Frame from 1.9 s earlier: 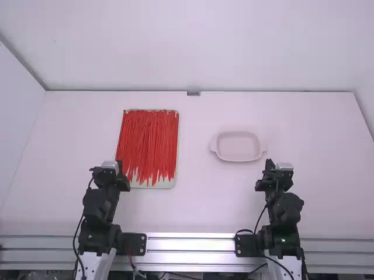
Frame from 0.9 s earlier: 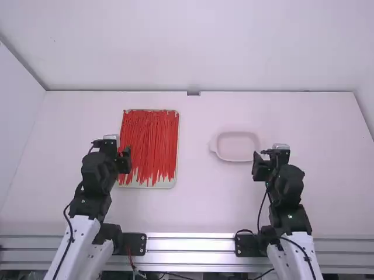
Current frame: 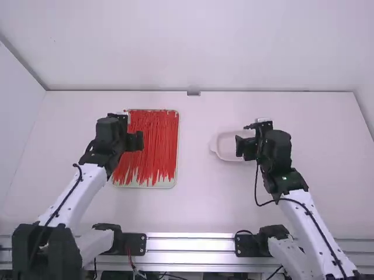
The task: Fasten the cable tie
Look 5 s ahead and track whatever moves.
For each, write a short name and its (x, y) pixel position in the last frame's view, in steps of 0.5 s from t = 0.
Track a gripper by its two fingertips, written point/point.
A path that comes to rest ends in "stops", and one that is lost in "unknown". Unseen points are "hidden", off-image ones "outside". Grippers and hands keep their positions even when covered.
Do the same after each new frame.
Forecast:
robot's left gripper: (119, 134)/(143, 134) (121, 134)/(145, 135) (124, 137)/(147, 135) (120, 132)/(144, 131) (127, 137)/(149, 134) (130, 137)/(152, 136) (133, 109)/(155, 108) (144, 107)/(164, 107) (148, 108)/(164, 108) (151, 113)/(162, 112) (149, 116)/(160, 115)
robot's right gripper: (236, 136)/(261, 131) (237, 119)/(264, 118) (235, 117)/(260, 116) (223, 127)/(244, 126) (221, 135)/(242, 132) (213, 135)/(235, 129) (207, 121)/(230, 115) (203, 122)/(224, 116) (196, 128)/(217, 121) stops

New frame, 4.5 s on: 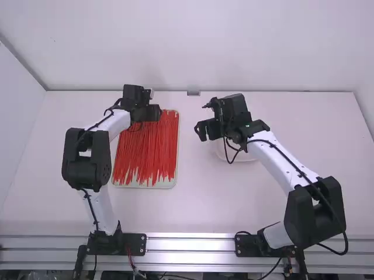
robot's left gripper: (151, 113)/(162, 112) (149, 116)/(160, 115) (149, 119)/(161, 119) (151, 118)/(159, 118) stops

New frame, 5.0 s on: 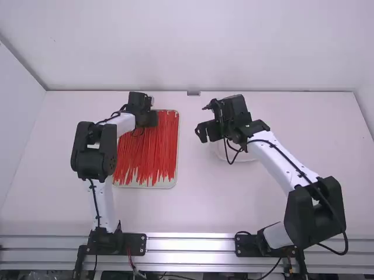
robot's left gripper: (153, 119)/(157, 119) (153, 120)/(157, 119) (152, 121)/(157, 121) (153, 120)/(156, 120) (153, 119)/(156, 119) (155, 120)/(158, 120) (155, 121)/(157, 121) (156, 117)/(157, 117) (155, 106)/(156, 105) (154, 112)/(155, 112) (153, 110)/(159, 109)

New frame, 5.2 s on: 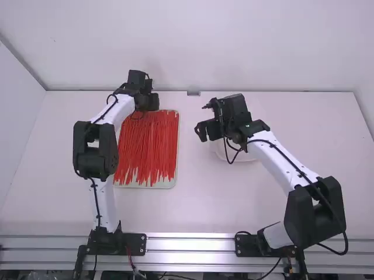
robot's left gripper: (154, 105)/(159, 104) (153, 114)/(157, 114) (154, 117)/(158, 116) (156, 115)/(160, 115) (159, 117)/(162, 117) stops

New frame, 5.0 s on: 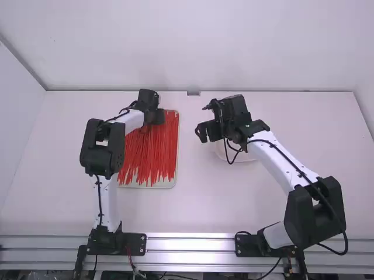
red cable tie: (150, 145) (150, 145) (150, 145) (150, 145) (150, 142) (148, 133) (145, 135) (145, 142) (154, 136) (170, 131) (183, 132)
robot's left gripper: (159, 117)/(161, 117) (159, 117)/(161, 117) (160, 117)/(161, 117) (160, 117)/(161, 117) (159, 108)/(159, 108) (152, 90)/(152, 90) (153, 95)/(153, 95) (145, 104)/(146, 104) (153, 98)/(154, 98) (174, 94)/(175, 95) (183, 97)/(184, 97)
robot's right gripper: (196, 131)/(216, 123) (196, 131)/(216, 123) (196, 131)/(216, 123) (196, 131)/(216, 124) (196, 131)/(216, 123) (192, 126)/(212, 118) (188, 125)/(207, 116) (185, 126)/(203, 116) (177, 122)/(191, 112) (176, 121)/(187, 111) (179, 118)/(184, 114)

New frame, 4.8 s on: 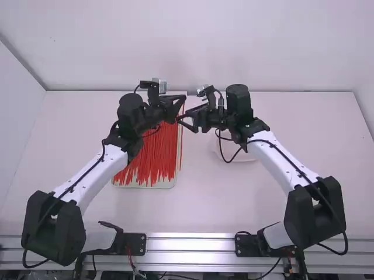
red cable tie: (182, 132) (183, 131) (184, 130) (182, 129) (189, 128) (192, 127) (193, 124) (189, 121) (186, 121) (185, 121) (185, 118)
robot's left gripper: (184, 97)/(184, 97) (184, 95)/(184, 95) (184, 94)/(185, 94) (185, 93)/(185, 94) (176, 88)/(183, 90) (168, 82)/(173, 90) (186, 96)/(185, 108) (187, 98)/(187, 108) (188, 102)/(188, 105) (188, 103)/(188, 103) (187, 97)/(187, 97)
robot's right gripper: (177, 119)/(185, 113) (180, 117)/(183, 115) (180, 117)/(183, 114) (182, 115)/(182, 115) (189, 114)/(189, 114) (194, 114)/(194, 114) (191, 114)/(191, 114) (186, 114)/(186, 114) (185, 113)/(185, 113) (184, 115)/(184, 115) (185, 124)/(188, 99)

